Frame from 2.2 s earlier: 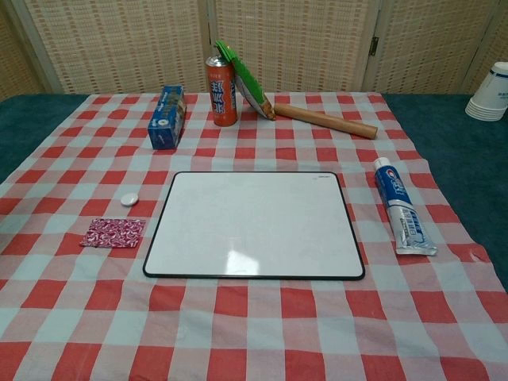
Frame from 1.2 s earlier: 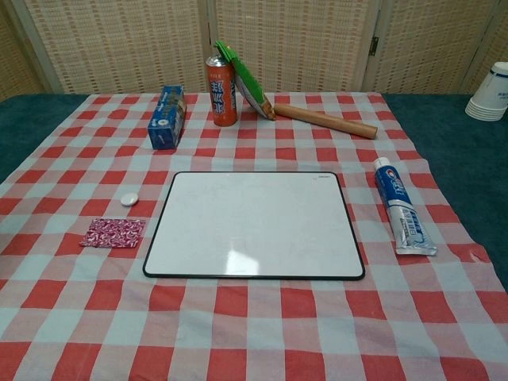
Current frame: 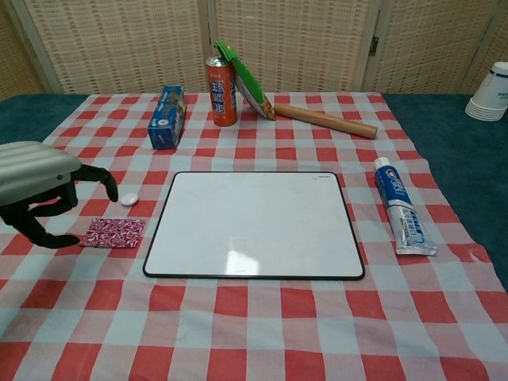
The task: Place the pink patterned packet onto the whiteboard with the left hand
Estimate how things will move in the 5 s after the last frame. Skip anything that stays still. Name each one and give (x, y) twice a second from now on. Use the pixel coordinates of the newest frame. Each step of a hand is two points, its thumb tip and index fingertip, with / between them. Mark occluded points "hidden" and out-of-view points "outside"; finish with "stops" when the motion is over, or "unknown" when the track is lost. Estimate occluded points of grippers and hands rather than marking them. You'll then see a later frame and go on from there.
pink patterned packet: (113, 233) (113, 233) (113, 233) (113, 233) (113, 233) (113, 234) (113, 233) (128, 222) (198, 196) (238, 221) (230, 207)
robot hand: (77, 240)/(114, 198) (97, 240)/(125, 203) (103, 246)/(129, 212) (107, 248)/(133, 215) (108, 248)/(133, 216) (107, 249)/(133, 216) (107, 246)/(130, 217) (123, 234)/(145, 206) (193, 208)/(214, 179) (236, 233)/(252, 206) (229, 219)/(245, 192)

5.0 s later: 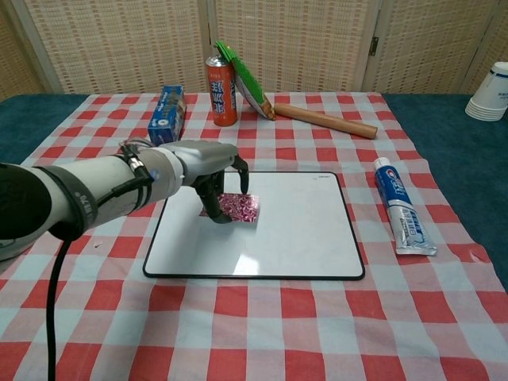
round white magnet: (129, 199) (129, 199) (129, 199) (129, 199) (129, 199) (129, 199) (129, 199) (129, 199) (130, 198) (154, 189) (206, 193)
robot hand: (229, 219)/(245, 192) (210, 204)/(230, 166) (148, 208)/(163, 187) (133, 197)/(147, 177) (131, 203)/(143, 185) (130, 206)/(141, 188) (128, 208)/(138, 190) (126, 208)/(135, 192) (128, 207)/(135, 191) (151, 198)/(160, 182) (203, 202)/(211, 185)

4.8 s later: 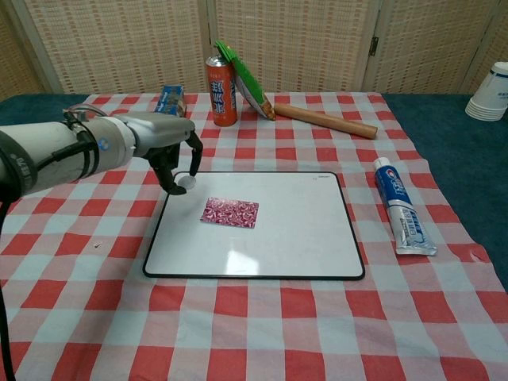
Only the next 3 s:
round white magnet: (187, 183) (223, 196) (236, 196) (238, 201) (237, 206) stops
robot hand: (184, 191)/(193, 175) (220, 205)/(228, 188) (233, 205)/(241, 188) (235, 209)/(243, 191) (232, 212)/(242, 191) (211, 191)/(220, 170) (111, 137)/(108, 121)

